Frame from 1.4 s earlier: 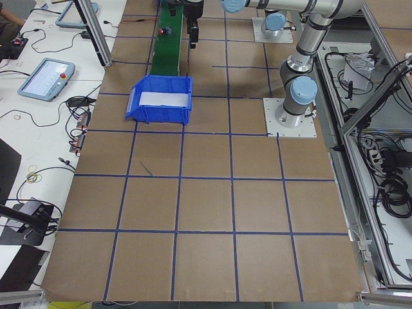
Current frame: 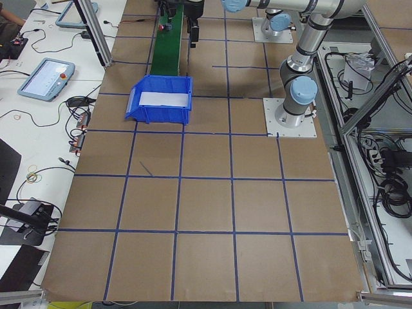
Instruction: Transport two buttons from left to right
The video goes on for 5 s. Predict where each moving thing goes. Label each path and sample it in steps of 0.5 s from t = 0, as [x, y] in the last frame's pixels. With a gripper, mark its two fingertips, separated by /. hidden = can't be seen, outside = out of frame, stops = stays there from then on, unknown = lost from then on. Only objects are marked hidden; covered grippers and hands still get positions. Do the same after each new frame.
red and black push button: [165, 27] [165, 26] [165, 24] [163, 13] hidden hidden hidden hidden hidden hidden hidden
robot's right gripper: [169, 24]/[162, 17] [168, 28]/[162, 22] [166, 27]/[164, 25] [164, 16]/[161, 13] outside outside outside outside outside outside outside

